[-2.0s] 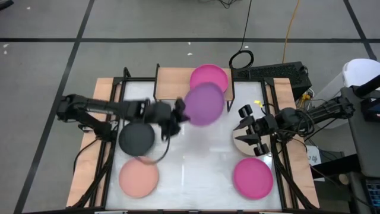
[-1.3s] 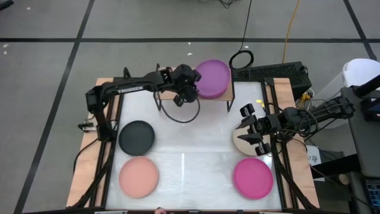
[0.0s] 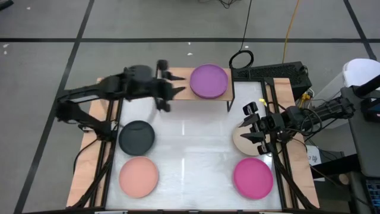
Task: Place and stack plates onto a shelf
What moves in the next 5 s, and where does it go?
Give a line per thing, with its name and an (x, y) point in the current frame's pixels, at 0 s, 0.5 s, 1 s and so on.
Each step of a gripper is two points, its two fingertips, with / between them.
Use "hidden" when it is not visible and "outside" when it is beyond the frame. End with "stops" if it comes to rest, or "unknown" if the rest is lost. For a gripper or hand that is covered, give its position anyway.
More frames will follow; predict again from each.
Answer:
beige plate: (251, 138) (251, 138) (251, 138) (251, 138) (251, 138) (250, 134) (240, 131) (217, 129) (194, 103) (182, 85) (171, 83)
robot's left gripper: (185, 78)/(185, 86) (163, 93)/(163, 101) (161, 107)/(162, 114) (161, 109)/(161, 116) (161, 109)/(162, 116) (161, 110)/(162, 117) (161, 110)/(162, 117) (161, 110)/(162, 116) (160, 108)/(161, 114) (152, 103)/(153, 110) (149, 104)/(150, 110)
robot's right gripper: (240, 133)/(238, 126) (225, 123)/(225, 117) (216, 126)/(217, 121) (228, 142)/(230, 138) (234, 143)/(236, 140) (235, 144)/(237, 141) (235, 143)/(235, 142) (216, 143)/(216, 143) (203, 119)/(203, 119) (180, 92)/(180, 92) (171, 100)/(171, 100)

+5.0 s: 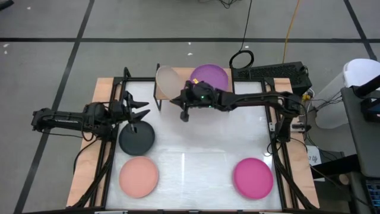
dark gray plate: (137, 138) (137, 138) (137, 138) (137, 138) (137, 138) (136, 138) (134, 137) (142, 135) (169, 134) (171, 118) (173, 101)
robot's left gripper: (149, 104)/(150, 110) (149, 104)/(150, 110) (149, 104)/(150, 111) (153, 110)/(153, 116) (161, 126)/(163, 132) (153, 138)/(157, 142) (149, 137)/(153, 141) (152, 139)/(153, 140) (167, 152)/(167, 152) (169, 127)/(169, 127) (166, 102)/(166, 103)
robot's right gripper: (171, 100)/(171, 100) (173, 99)/(173, 99) (174, 100)/(175, 97) (174, 103)/(175, 97) (197, 130)/(196, 124) (214, 134)/(213, 128) (215, 133)/(215, 127) (216, 138)/(215, 132) stops

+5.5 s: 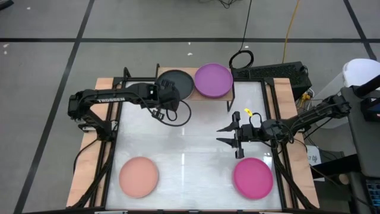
magenta plate: (253, 178) (253, 178) (253, 178) (253, 178) (253, 178) (253, 178) (255, 178) (256, 178) (253, 179) (248, 180) (244, 181)
robot's left gripper: (170, 97)/(169, 99) (168, 94)/(167, 99) (163, 84)/(164, 92) (153, 90)/(155, 99) (163, 109)/(164, 117) (164, 116)/(165, 124) stops
robot's right gripper: (216, 137)/(216, 131) (216, 137)/(216, 131) (216, 137)/(216, 131) (215, 139)/(215, 133) (218, 136)/(218, 130) (235, 153)/(235, 148) (241, 161)/(241, 155) (241, 162)/(241, 156) (244, 165)/(244, 159) (245, 165)/(245, 159) (244, 161)/(244, 161)

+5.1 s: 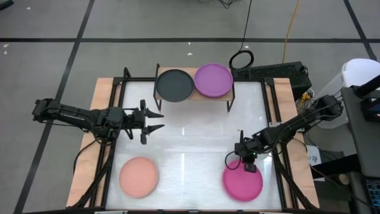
magenta plate: (243, 181) (223, 170) (194, 121) (179, 80) (176, 79) (175, 80) (175, 84) (175, 87) stops
robot's left gripper: (164, 117)/(165, 125) (164, 116)/(165, 124) (163, 112)/(164, 121) (158, 107)/(159, 116) (159, 107)/(160, 116) (158, 105)/(160, 114) (158, 105)/(160, 114) (158, 106)/(160, 114) (164, 118)/(164, 127) (163, 127)/(162, 135) (150, 151)/(146, 157)
robot's right gripper: (243, 161)/(243, 160) (226, 152)/(226, 152) (205, 106)/(205, 106) (195, 69)/(195, 69) (189, 69)/(189, 69) (189, 70)/(189, 70) (188, 71)/(191, 68) (195, 64)/(198, 58) (202, 105)/(203, 97) (211, 128)/(210, 120) (219, 136)/(218, 129)

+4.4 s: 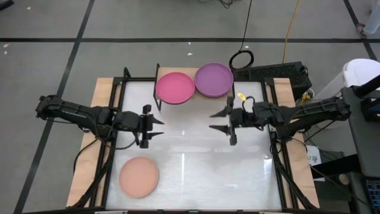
salmon plate: (138, 177) (138, 177) (138, 177) (140, 175) (147, 167) (169, 117) (179, 86) (177, 83) (177, 84) stops
robot's left gripper: (165, 124)/(164, 132) (150, 148)/(146, 155) (153, 157)/(148, 163) (151, 158)/(148, 162) (154, 157)/(154, 157) (171, 104)/(171, 104) (164, 65)/(164, 65) (163, 72)/(164, 72) (163, 70)/(165, 73) (156, 65)/(160, 68) (149, 57)/(152, 62)
robot's right gripper: (209, 125)/(209, 117) (218, 135)/(216, 128) (219, 137)/(218, 129) (219, 136)/(218, 128) (219, 135)/(219, 128) (219, 135)/(218, 128) (219, 136)/(218, 128) (219, 136)/(218, 128) (219, 136)/(218, 128) (219, 136)/(218, 129) (227, 127)/(227, 119)

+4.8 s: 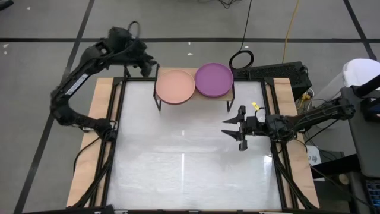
robot's left gripper: (154, 59)/(156, 63) (142, 65)/(143, 72) (137, 84)/(138, 90) (135, 95)/(136, 100) (144, 104)/(145, 109) (148, 107)/(149, 112) stops
robot's right gripper: (221, 129)/(221, 122) (235, 125)/(235, 117) (245, 122)/(245, 114) (250, 121)/(250, 114) (241, 127)/(241, 121) stops

